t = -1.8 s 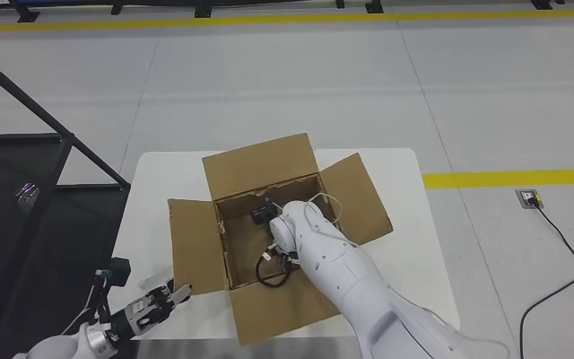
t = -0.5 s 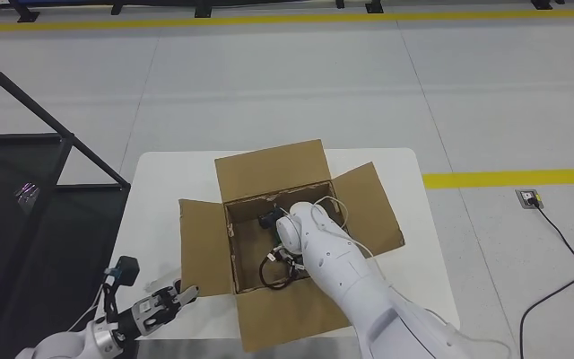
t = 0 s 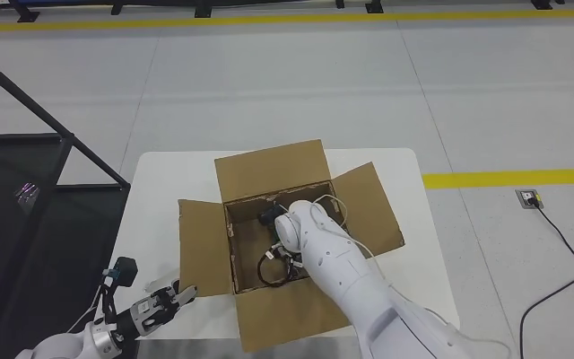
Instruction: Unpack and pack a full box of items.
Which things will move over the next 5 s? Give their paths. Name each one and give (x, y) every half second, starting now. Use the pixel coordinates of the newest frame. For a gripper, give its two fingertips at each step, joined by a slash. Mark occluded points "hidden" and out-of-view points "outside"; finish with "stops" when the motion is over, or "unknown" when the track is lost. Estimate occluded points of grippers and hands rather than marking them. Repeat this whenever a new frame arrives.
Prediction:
cardboard box: (286, 241) (288, 242) (281, 236) (274, 229) (275, 227) stops
green-handled ratchet wrench: hidden (287, 253) (278, 243) (268, 233) (271, 223) (273, 212) (319, 193) (390, 205) (409, 229) (411, 235) (410, 237)
robot's left gripper: (196, 286)/(196, 287) (195, 285)/(195, 286) (191, 278)/(191, 278) (185, 270)/(185, 270) (184, 261)/(184, 261) (180, 246)/(186, 251) (162, 252)/(166, 269) (163, 253)/(163, 275) (161, 253)/(161, 274) (157, 252)/(157, 273) (155, 251)/(156, 274)
robot's right gripper: (278, 258)/(290, 252) (283, 263)/(291, 259) (278, 250)/(279, 249) (262, 232)/(263, 232) (261, 233)/(262, 232) (267, 233)/(268, 232) (310, 203)/(311, 202) (392, 213)/(393, 213) (405, 238)/(406, 238) (408, 246)/(409, 246) (398, 237)/(422, 244)

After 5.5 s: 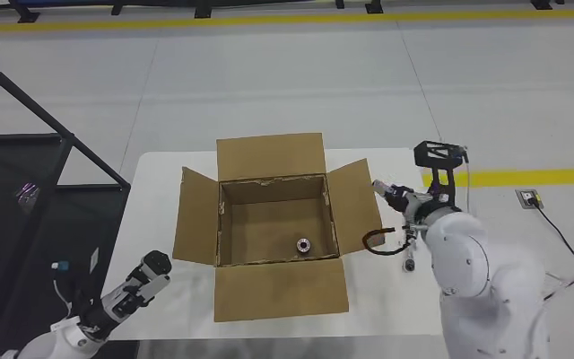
metal socket: (303, 246) (303, 246) (303, 246) hidden hidden hidden hidden hidden (366, 190) hidden hidden
robot's left gripper: (164, 255)/(166, 281) (155, 266)/(155, 295) (159, 262)/(161, 290) (164, 258)/(167, 286) (165, 258)/(170, 284) (168, 257)/(174, 284) (167, 258)/(173, 285) (166, 259)/(172, 286) (163, 259)/(168, 285) (165, 257)/(170, 282) (165, 256)/(170, 281)
robot's right gripper: (370, 185)/(432, 192) (257, 217)/(310, 194) (263, 234)/(310, 223) (271, 242)/(315, 234) (278, 243)/(318, 235) (283, 248)/(316, 241) (296, 245)/(306, 243) (283, 225)/(293, 222) (361, 193)/(373, 194) (390, 217)/(401, 219) (388, 229)/(398, 231)

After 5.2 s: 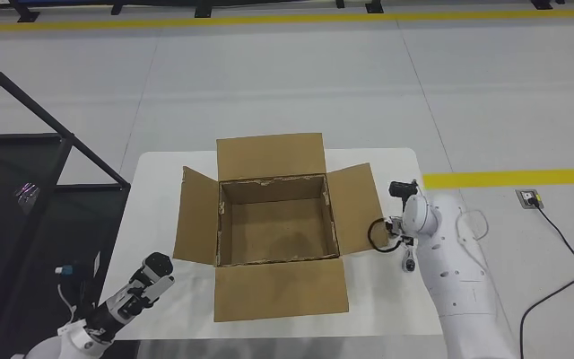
cardboard box: (276, 224) (276, 224) (276, 224) (274, 224) (265, 223) (256, 223) stops
metal socket: hidden hidden (391, 233) (391, 233) hidden hidden (391, 233) (391, 233) (390, 220) (388, 202) (344, 197)
robot's left gripper: (165, 256)/(170, 281) (162, 257)/(167, 282) (164, 259)/(168, 285) (166, 261)/(171, 289) (165, 262)/(171, 289) (165, 262)/(171, 289) (168, 263)/(174, 291) stops
robot's right gripper: (387, 231)/(397, 232) (380, 232)/(400, 236) (394, 208)/(433, 223) (355, 215)/(395, 214) (327, 222)/(365, 212) (314, 235)/(354, 218) (362, 216)/(413, 221) (369, 221)/(416, 234) (372, 225)/(410, 238) (384, 219)/(393, 221) (363, 170)/(376, 170)

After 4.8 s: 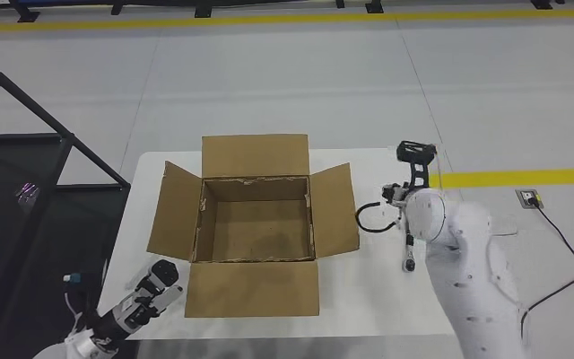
metal socket: (387, 192) (280, 204) hidden hidden hidden hidden hidden hidden hidden (272, 240) (272, 240)
robot's left gripper: (171, 264)/(179, 292) (149, 259)/(148, 287) (140, 258)/(129, 283) (129, 247)/(113, 262) (130, 250)/(118, 265) (129, 251)/(115, 267) (129, 252)/(116, 268) (132, 250)/(119, 266) (136, 247)/(123, 263) (145, 247)/(135, 261) (151, 244)/(141, 258)
robot's right gripper: (385, 189)/(396, 191) (278, 186)/(290, 180) (240, 230)/(248, 224) (237, 234)/(246, 229) (237, 233)/(246, 228) (260, 239)/(269, 237) (252, 240)/(286, 232) (225, 197)/(275, 189) (232, 187)/(289, 182) (318, 180)/(376, 186) (369, 217)/(417, 230)

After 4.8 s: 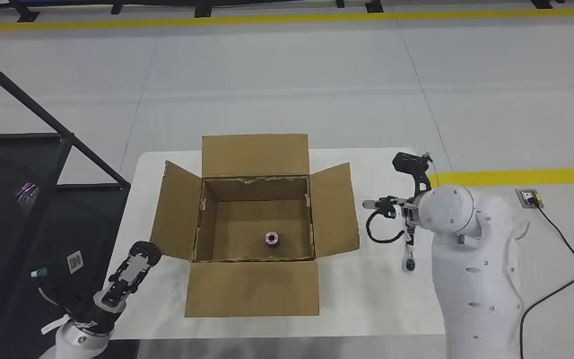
green-handled ratchet wrench: (410, 240) (410, 240) (410, 240) (410, 240) (410, 240) (410, 237) (410, 233) (384, 198) (338, 155) hidden hidden
robot's left gripper: (151, 245)/(142, 259) (153, 244)/(142, 256) (163, 247)/(153, 259) (165, 243)/(153, 256) (158, 244)/(145, 257) (155, 244)/(141, 257) (151, 243)/(135, 255) (149, 243)/(132, 256) (132, 252)/(108, 268) (116, 258)/(85, 276) (117, 258)/(86, 275)
robot's right gripper: (360, 204)/(410, 214) (369, 218)/(416, 231) (375, 225)/(422, 233) (391, 241)/(432, 245) (398, 246)/(420, 249) (399, 246)/(417, 249) (407, 246)/(408, 246) (407, 201)/(408, 201) (348, 160)/(349, 160) (278, 193)/(279, 193) (279, 197)/(279, 196)

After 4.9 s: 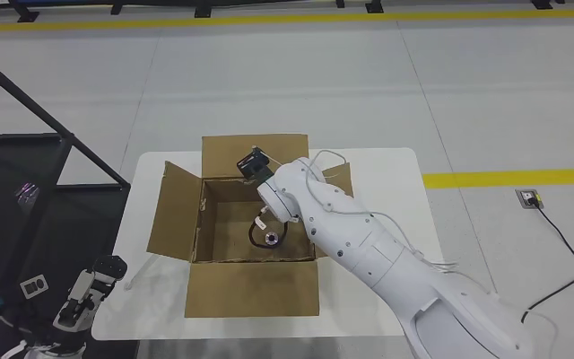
metal socket: (272, 240) (272, 240) (272, 240) (272, 240) (271, 240) (263, 247) (257, 252) stops
robot's left gripper: (117, 258)/(86, 275) (117, 258)/(86, 275) (117, 258)/(86, 275) (117, 258)/(86, 275) (117, 258)/(86, 275) (117, 258)/(86, 275) (117, 258)/(86, 275) (118, 254)/(91, 266) (153, 246)/(148, 256) (192, 247)/(199, 256) (206, 244)/(220, 245)
robot's right gripper: (279, 197)/(279, 196) (274, 202)/(275, 202) (275, 225)/(276, 224) (276, 228)/(277, 227) (280, 226)/(283, 221) (262, 239)/(286, 199) (235, 222)/(261, 178) (227, 225)/(257, 180) (219, 225)/(248, 175) (230, 227)/(256, 174) (327, 216)/(351, 176)

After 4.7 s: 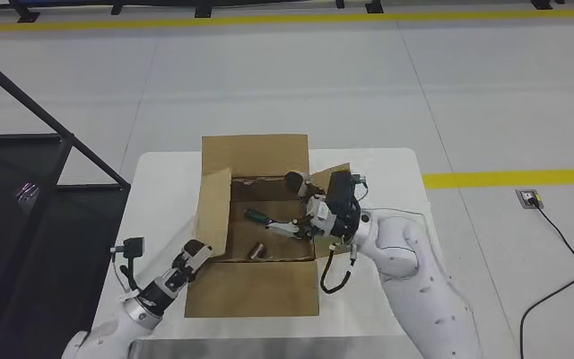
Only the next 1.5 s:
robot's left gripper: (200, 245)/(209, 250) (208, 244)/(224, 242) (207, 243)/(224, 239) (202, 240)/(216, 235)
robot's right gripper: (267, 232)/(287, 175) (353, 210)/(372, 185) (340, 212)/(346, 201) (286, 226)/(291, 205)

